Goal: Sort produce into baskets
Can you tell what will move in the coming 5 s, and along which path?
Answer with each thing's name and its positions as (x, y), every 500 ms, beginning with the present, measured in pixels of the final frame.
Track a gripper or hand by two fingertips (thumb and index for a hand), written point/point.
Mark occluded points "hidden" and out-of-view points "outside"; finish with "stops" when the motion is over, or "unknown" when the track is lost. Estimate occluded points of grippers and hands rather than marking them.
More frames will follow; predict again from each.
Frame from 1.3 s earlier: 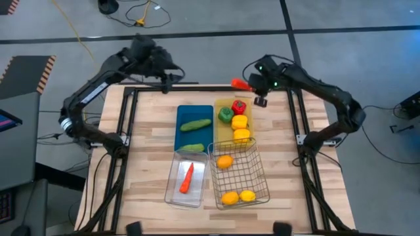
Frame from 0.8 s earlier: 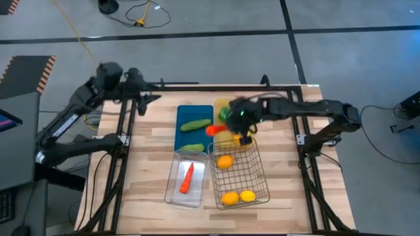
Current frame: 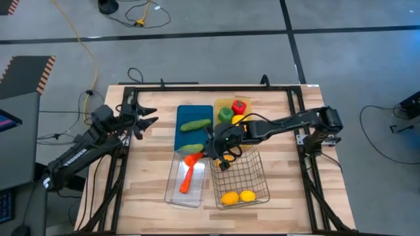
orange carrot: (194, 158) (193, 163) (191, 167) stops
robot's left gripper: (157, 109)/(158, 116) (160, 113)/(162, 120) (161, 114)/(163, 121) (162, 114)/(164, 122) (163, 115)/(165, 123) (163, 116)/(165, 124) (163, 116)/(165, 124) (163, 117)/(165, 124) (163, 117)/(165, 124) (160, 115)/(162, 122) (160, 114)/(162, 121)
robot's right gripper: (200, 160)/(199, 156) (194, 162)/(193, 158) (195, 164)/(192, 155) (204, 142)/(202, 132) (237, 113)/(238, 105) (253, 113)/(254, 107) (258, 117)/(260, 111) (259, 124)/(262, 119) (258, 130)/(260, 123) (259, 134)/(259, 126) (263, 131)/(263, 123)

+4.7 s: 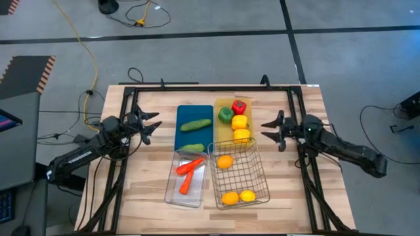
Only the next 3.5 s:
human hand: outside outside outside outside outside (5, 234)/(16, 226) (16, 231)/(26, 225) (19, 235)/(30, 227)
robot's left gripper: (160, 114)/(162, 122) (160, 116)/(163, 123) (163, 124)/(164, 132) stops

